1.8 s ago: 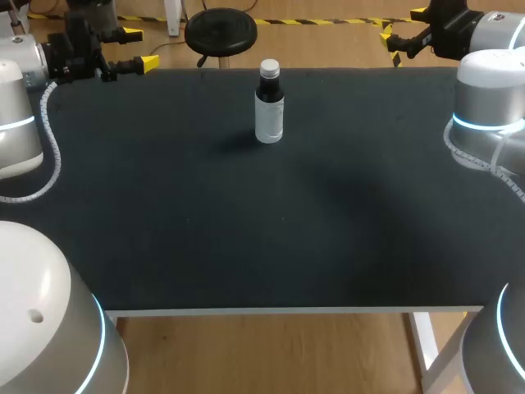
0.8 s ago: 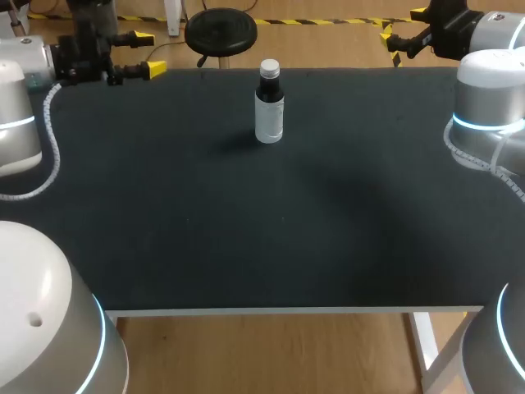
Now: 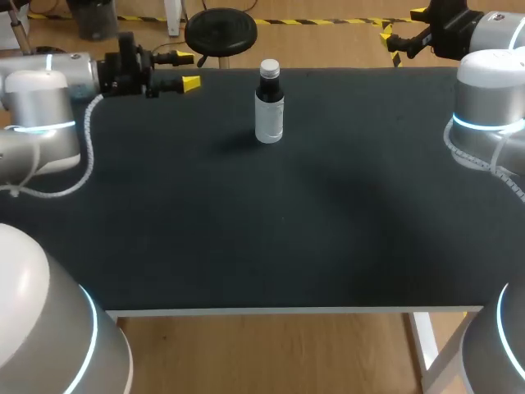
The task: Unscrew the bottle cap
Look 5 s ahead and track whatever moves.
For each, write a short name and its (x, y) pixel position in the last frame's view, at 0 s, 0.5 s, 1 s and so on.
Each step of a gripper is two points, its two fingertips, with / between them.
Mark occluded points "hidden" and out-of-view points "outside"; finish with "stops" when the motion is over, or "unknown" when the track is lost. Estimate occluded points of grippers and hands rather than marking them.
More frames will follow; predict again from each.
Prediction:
robot's left gripper: (193, 57)/(198, 77) (217, 59)/(219, 82) (238, 58)/(237, 82) (256, 62)/(252, 85) (269, 63)/(264, 85) (277, 66)/(271, 87) (278, 70)/(274, 84) (276, 70)/(273, 80) (273, 72)/(270, 82) stops

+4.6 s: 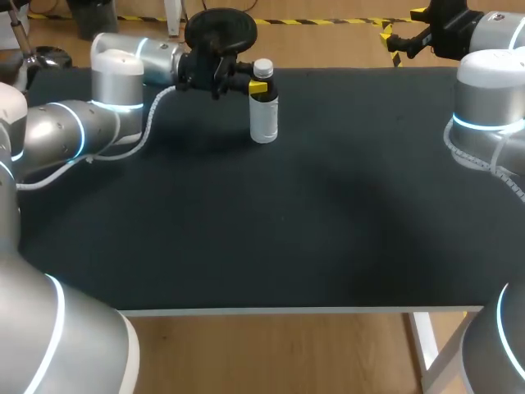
robot's right gripper: (381, 35)/(408, 14) (381, 35)/(408, 14) (374, 37)/(400, 16) (349, 48)/(362, 26) (334, 59)/(339, 36) (335, 58)/(339, 36) (304, 70)/(308, 48) (283, 71)/(288, 49) (268, 70)/(272, 47) (264, 70)/(268, 47) (256, 71)/(261, 48)

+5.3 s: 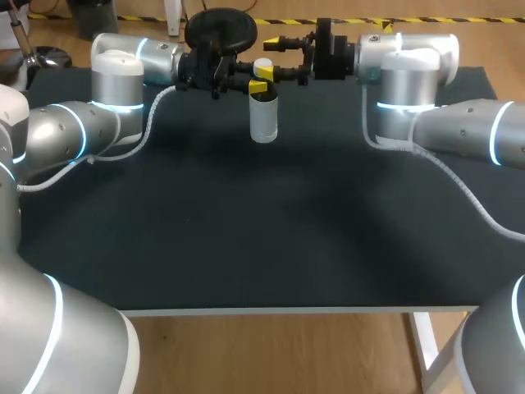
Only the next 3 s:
white bottle cap: (263, 67) (263, 65) (263, 63) (264, 56) (283, 44) (319, 58) (334, 84)
robot's right gripper: (255, 70)/(260, 47) (256, 67)/(259, 54) (259, 67)/(259, 57) (259, 62)/(255, 52) (276, 46)/(271, 34) (326, 57)/(322, 48) (330, 106)/(327, 99)

